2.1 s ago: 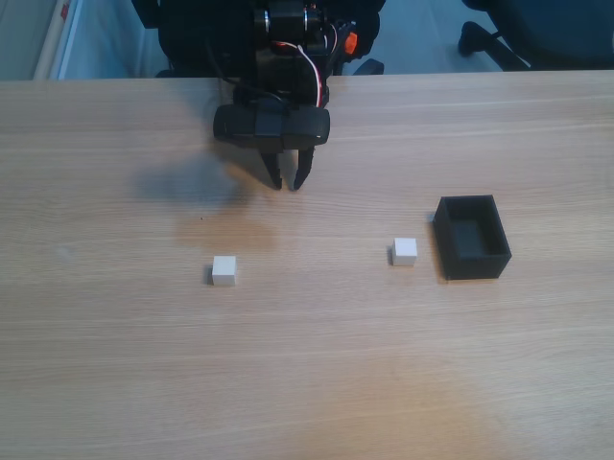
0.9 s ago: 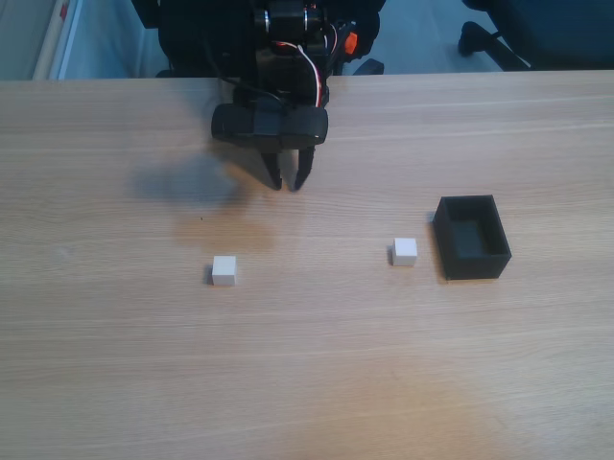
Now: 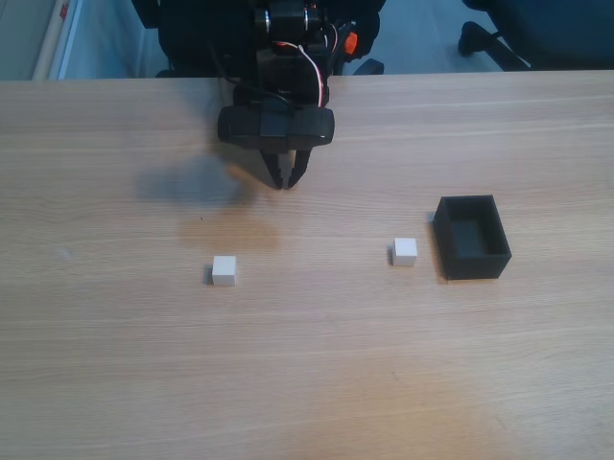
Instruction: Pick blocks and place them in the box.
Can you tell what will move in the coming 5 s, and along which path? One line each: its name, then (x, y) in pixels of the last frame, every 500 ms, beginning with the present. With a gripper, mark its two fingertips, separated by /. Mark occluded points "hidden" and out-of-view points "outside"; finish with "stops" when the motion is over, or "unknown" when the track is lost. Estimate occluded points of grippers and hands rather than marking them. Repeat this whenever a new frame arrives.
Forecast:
white cube: (224, 270) (224, 270) (224, 270) (224, 270) (224, 270) (224, 270) (222, 271) (225, 267) (276, 235) (390, 182) (454, 185)
gripper: (284, 187)/(284, 187) (282, 184)/(286, 184) (271, 185)/(297, 189) (238, 217)/(275, 226) (211, 243)/(247, 255) (216, 262)/(251, 276) (215, 272)/(246, 284) (216, 270)/(226, 274) (268, 238)/(280, 239) (383, 183)/(395, 181) (458, 186)/(470, 183)

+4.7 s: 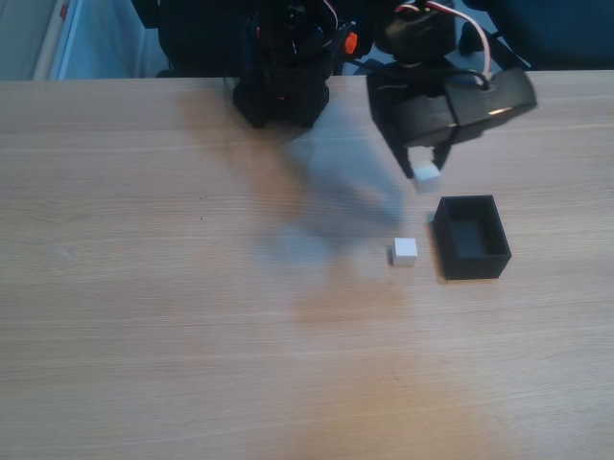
white cube: (426, 177) (472, 190) (465, 231) (465, 236) stops
gripper: (419, 178)/(431, 175) (466, 189)/(478, 186) (479, 195)/(507, 188) (401, 191)/(403, 191) (384, 190)/(412, 187) (385, 194)/(415, 190) (384, 206)/(417, 205) (392, 226)/(428, 226) (395, 240)/(432, 240) (396, 248)/(431, 249) (402, 251)/(423, 252)

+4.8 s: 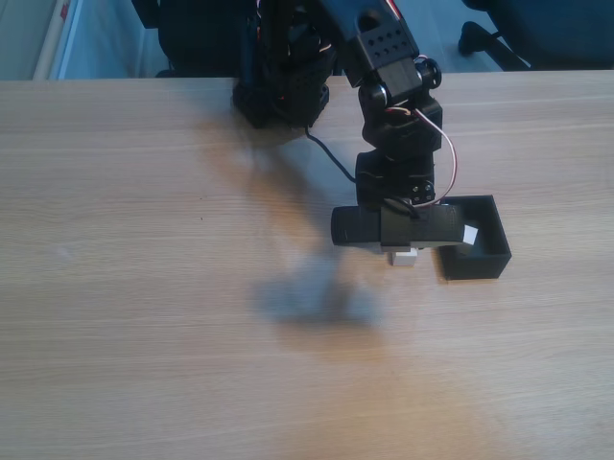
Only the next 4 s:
white cube: (464, 238) (464, 238) (464, 238) (464, 238) (464, 238) (466, 245) (468, 253) stops
white cube: (404, 252) (409, 253) (415, 248) (425, 220) (498, 192) (484, 208) (469, 225) (463, 232) (463, 232)
gripper: (398, 250)/(421, 250) (408, 252)/(432, 252) (409, 255)/(420, 255) (421, 230)/(433, 228) (492, 195)/(504, 191) (490, 210)/(516, 202) (420, 196)/(421, 196) (331, 186)/(331, 186) (298, 196)/(298, 196)

